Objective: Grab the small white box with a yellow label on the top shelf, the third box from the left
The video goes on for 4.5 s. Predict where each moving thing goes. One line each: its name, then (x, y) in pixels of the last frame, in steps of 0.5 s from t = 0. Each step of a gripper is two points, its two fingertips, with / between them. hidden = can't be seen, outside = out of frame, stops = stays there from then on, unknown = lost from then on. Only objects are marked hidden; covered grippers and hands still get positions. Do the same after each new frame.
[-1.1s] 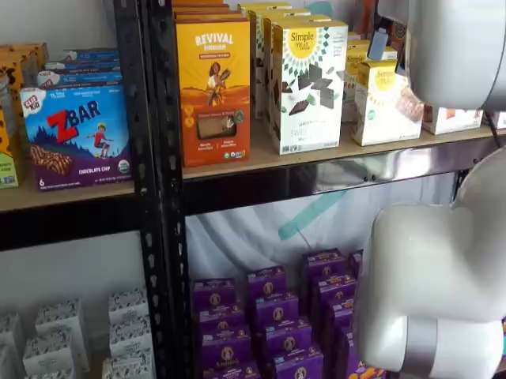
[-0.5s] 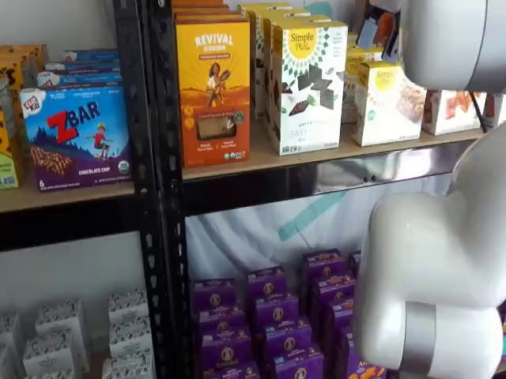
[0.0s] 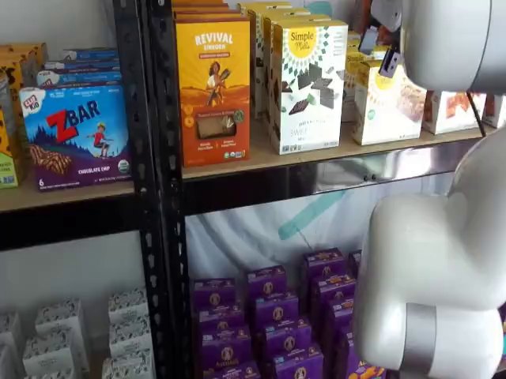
small white box with yellow label: (387, 103) (387, 103) (387, 103) (387, 103) (387, 103) (388, 103) (390, 103) (390, 103) (394, 103) (396, 110)
robot gripper: (386, 77)/(365, 54) (387, 82)/(367, 58) (389, 87)/(368, 63) (391, 92)/(370, 67) (388, 93)/(371, 68) (385, 93)/(371, 69) (382, 92)/(372, 72) (382, 92)/(373, 72) (386, 90)/(376, 70) (388, 97)/(378, 76)

